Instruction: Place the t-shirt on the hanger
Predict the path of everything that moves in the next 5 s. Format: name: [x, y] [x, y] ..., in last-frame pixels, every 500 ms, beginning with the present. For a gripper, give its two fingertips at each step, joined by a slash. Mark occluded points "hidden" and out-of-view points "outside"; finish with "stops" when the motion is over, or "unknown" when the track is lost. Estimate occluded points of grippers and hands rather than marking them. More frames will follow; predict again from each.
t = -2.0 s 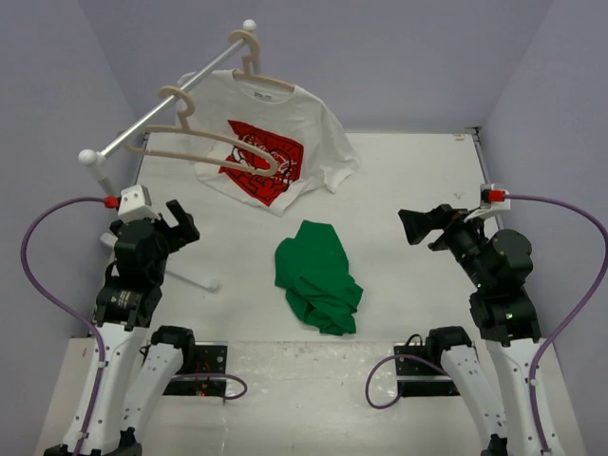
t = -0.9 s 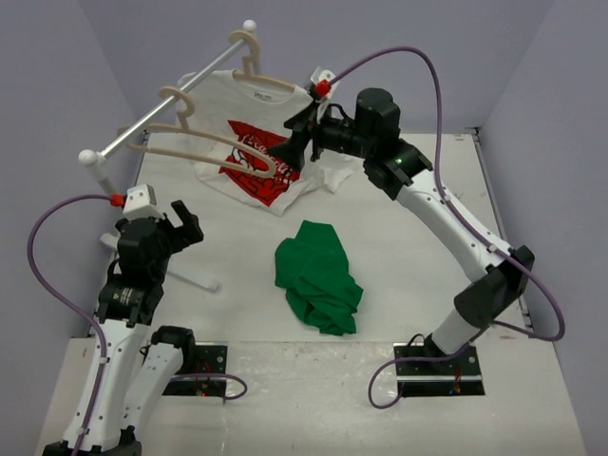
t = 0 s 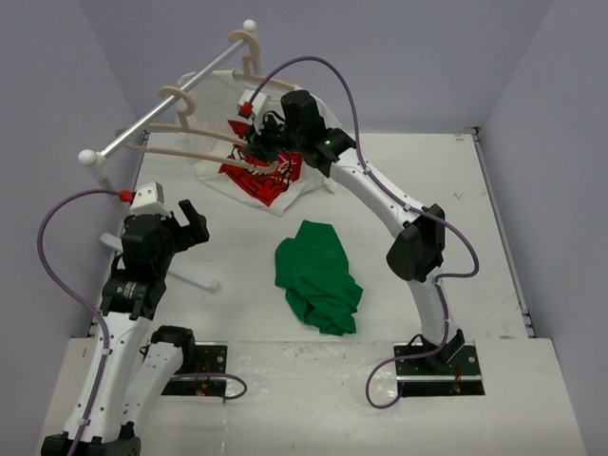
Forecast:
beige hanger: [197, 140] [192, 138] [246, 147] [305, 156] [363, 163] [410, 161] [412, 165] [415, 166] [409, 169] [406, 170] [412, 168]
green t-shirt: [318, 278] [318, 278] [318, 278] [318, 278] [318, 278] [319, 278] [319, 278] [319, 278] [320, 279] [320, 277] [302, 245]
robot's left gripper: [168, 228]/[203, 218] [170, 227]/[204, 218] [169, 226]/[204, 217] [171, 226]/[205, 218] [252, 240]/[279, 240] [322, 273]/[322, 273] [311, 190]/[311, 190] [292, 231]/[324, 243] [309, 270]/[325, 280] [309, 254]/[309, 254] [278, 154]/[278, 154]
robot's right gripper: [243, 153]/[245, 148] [240, 152]/[240, 150] [243, 151]/[243, 150] [301, 167]/[302, 166] [404, 197]/[406, 197] [432, 212]/[434, 212] [432, 213]/[434, 213] [436, 214]/[438, 214] [430, 215]/[432, 214] stops

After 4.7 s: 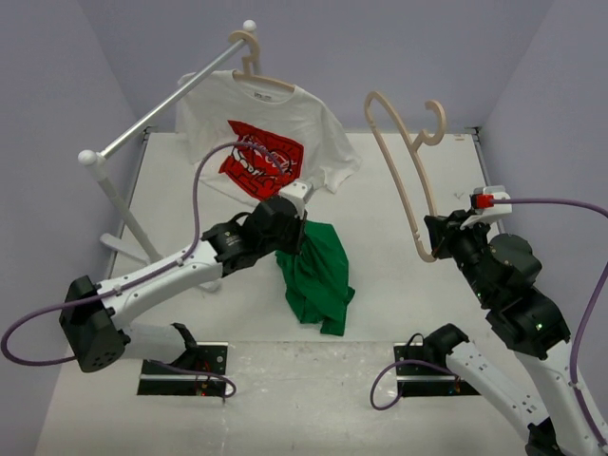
beige hanger: [406, 170] [415, 168] [423, 166] [430, 165] [432, 165] [425, 166] [418, 168] [410, 170] [407, 170] [405, 171] [402, 172]
green t-shirt: [316, 274] [295, 231] [283, 219] [285, 254] [286, 281] [284, 285] stops
robot's left gripper: [303, 236]/[303, 236] [277, 140]/[277, 140] [315, 155]/[315, 155] [294, 133]/[294, 133] [284, 215]/[284, 215] [230, 207]/[262, 212] [308, 197]/[326, 204] [313, 222]/[325, 229] [313, 224]/[322, 231] [309, 224]/[320, 232] [309, 224]/[316, 230]
robot's right gripper: [428, 215]/[430, 215] [433, 216]/[434, 215] [440, 215]/[442, 215] [444, 215]/[446, 215] [448, 216]/[450, 216] [442, 216]/[444, 216] [434, 218]/[436, 218] [427, 216]/[428, 216] stops

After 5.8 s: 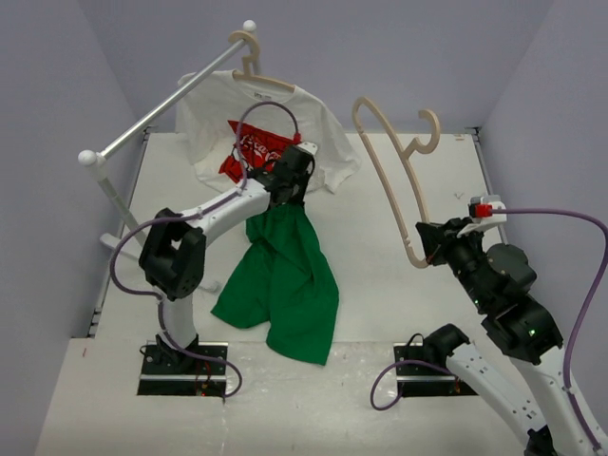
beige hanger: [397, 175] [356, 204] [328, 219] [318, 209] [306, 201] [303, 187] [325, 181] [305, 191] [311, 188] [320, 183] [326, 163]
green t-shirt: [283, 280] [277, 274] [274, 269] [274, 266] [269, 253] [275, 226] [294, 207] [302, 219] [302, 218] [302, 212] [304, 204]
robot's left gripper: [295, 196]/[295, 196] [264, 178]/[264, 178] [262, 184]/[262, 184] [265, 180]/[265, 180] [287, 167]/[287, 167] [291, 173]/[291, 173] [272, 166]/[272, 166] [324, 186]/[324, 186] [302, 167]/[302, 167] [298, 124]/[298, 124] [328, 153]/[331, 155]
robot's right gripper: [419, 222]/[421, 222] [375, 250]/[376, 250] [369, 254]/[370, 253] [361, 245]/[363, 245] [340, 231]/[341, 230] [341, 219]/[342, 218] [358, 212]/[359, 211] [357, 215]/[358, 214] [367, 206]/[368, 205] [361, 211]/[362, 210] [365, 196]/[366, 196]

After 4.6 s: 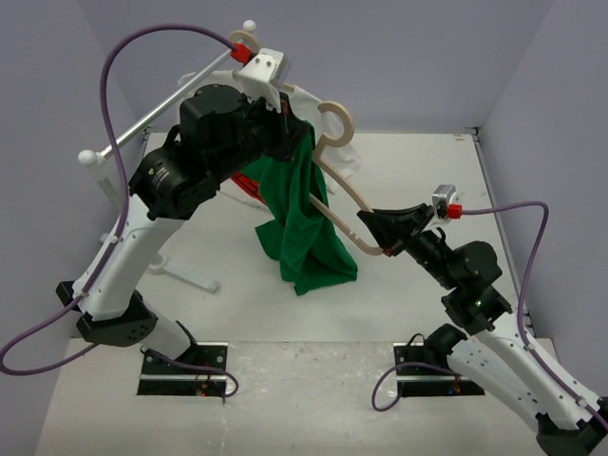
beige hanger: [317, 182] [328, 160] [321, 167] [310, 192] [313, 196] [313, 197] [308, 192] [301, 188] stops
green t-shirt: [301, 211] [305, 203] [302, 204] [293, 231] [293, 233] [294, 237] [292, 237] stops
robot's left gripper: [310, 127]/[310, 127] [316, 146]/[337, 161] [230, 91]/[272, 121] [292, 155]/[296, 197] [293, 190]/[294, 191] [291, 198]/[291, 200] [274, 202]/[275, 204] [277, 197]/[278, 198] stops
robot's right gripper: [360, 209]/[361, 208] [366, 194]/[368, 193] [370, 193]/[371, 192] [373, 204]/[373, 202] [380, 200]/[380, 198] [377, 206]/[377, 201] [404, 179]/[429, 174] [340, 219]/[354, 224] [314, 232]/[325, 235] [326, 214]/[341, 219] [312, 226]/[322, 229]

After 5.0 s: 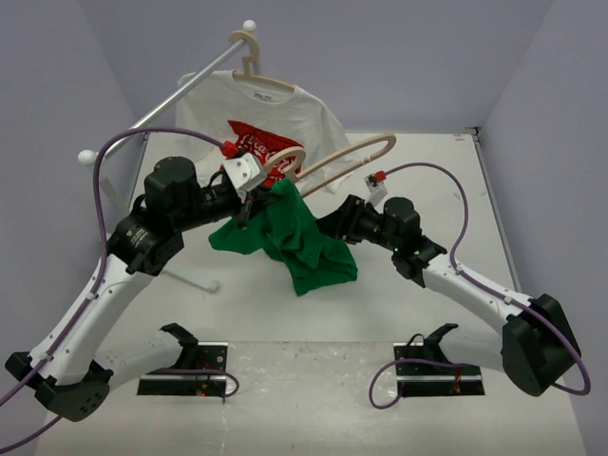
robot's right gripper: [312, 225]/[323, 227] [307, 246]/[316, 248] [319, 225]/[330, 227] [317, 228]/[327, 229] [317, 234]/[326, 234] [314, 240]/[324, 240] [325, 228]/[336, 229] [317, 225]/[328, 225] [315, 241]/[325, 240] [304, 249]/[313, 248] [300, 252]/[301, 252]

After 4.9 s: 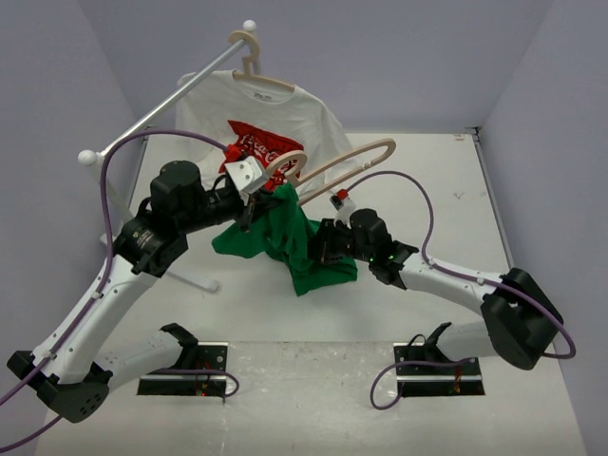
beige hanger: [302, 190] [301, 194] [309, 196] [316, 199] [318, 200] [318, 203] [322, 198] [327, 191] [336, 201] [348, 220] [354, 222]
green t-shirt: [288, 239] [294, 238] [313, 228] [329, 219] [326, 220] [326, 221] [326, 220] [327, 218] [334, 225] [348, 240] [354, 244]
robot's left gripper: [280, 198]/[281, 199] [275, 204]/[276, 205] [275, 209]/[276, 210] [295, 212]/[295, 213] [300, 206]/[300, 207] [295, 217]/[296, 218] [296, 209]/[297, 210] [306, 199]/[306, 200] [307, 205]/[307, 206] [317, 226]/[317, 227] [319, 222]/[319, 231]
robot's right gripper: [298, 252]/[301, 252] [337, 224]/[337, 224] [383, 170]/[384, 170] [391, 143]/[392, 144] [343, 169]/[343, 169] [389, 142]/[390, 142] [357, 160]/[358, 160] [328, 173]/[329, 173] [351, 165]/[381, 159] [342, 206]/[358, 176] [330, 188]/[331, 187]

